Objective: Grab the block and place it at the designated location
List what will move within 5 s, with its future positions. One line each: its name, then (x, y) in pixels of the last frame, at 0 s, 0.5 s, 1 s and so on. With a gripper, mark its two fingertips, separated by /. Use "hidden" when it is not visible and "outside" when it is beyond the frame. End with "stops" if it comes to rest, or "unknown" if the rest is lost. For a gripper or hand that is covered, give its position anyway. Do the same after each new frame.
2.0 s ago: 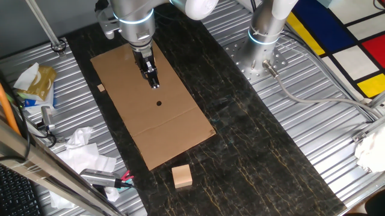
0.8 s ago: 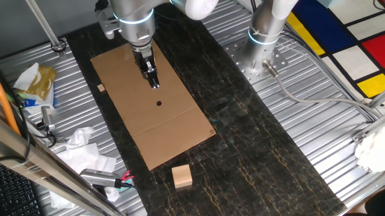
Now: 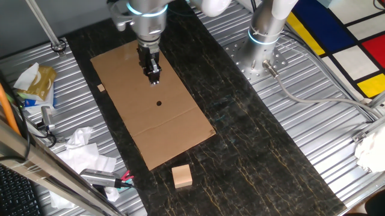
gripper: (152, 85)/(146, 73) (148, 81)/(147, 80) (148, 80)/(148, 80) (149, 84)/(148, 81) (150, 93)/(145, 83) (151, 101)/(145, 88) (149, 110)/(143, 99) (150, 115)/(145, 107) (149, 117)/(144, 108) (150, 118)/(145, 110) (151, 120)/(146, 111)

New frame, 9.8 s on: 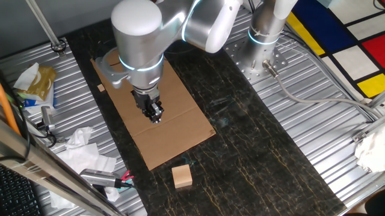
gripper: (151, 122)/(145, 114) (154, 137)/(145, 124) (157, 141)/(147, 129) (162, 147)/(153, 133) (167, 151)/(158, 138) (172, 155)/(163, 142) (176, 159)/(167, 145) (179, 165)/(171, 150) (181, 170)/(174, 156) (184, 174)/(176, 159) (184, 177)/(174, 157)

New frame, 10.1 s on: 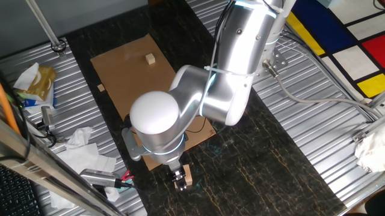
gripper: (181, 183)/(171, 163) (181, 184)/(171, 164) (181, 184)/(172, 164) (181, 184)/(172, 164) (181, 184)/(174, 164) (182, 185)/(175, 164) (183, 185)/(177, 164) (184, 185)/(178, 164) (185, 185)/(179, 164) (184, 183)/(180, 167) (184, 182)/(181, 168)

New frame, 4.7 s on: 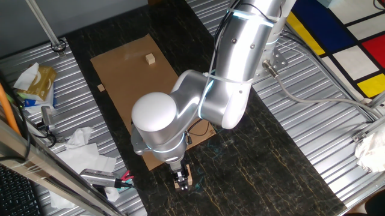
large wooden block: (182, 176) (182, 176) (182, 176) (182, 176) (182, 173) (180, 169) (179, 163) (176, 155) (174, 145) (174, 138) (173, 130)
gripper: (184, 183)/(180, 167) (184, 182)/(181, 168) (184, 183)/(180, 168) (184, 181)/(180, 167) (184, 180)/(180, 165) (181, 176)/(177, 161) (180, 167)/(176, 153) (178, 160)/(174, 146) (176, 150)/(172, 136) (176, 140)/(171, 127) (175, 133)/(170, 121)

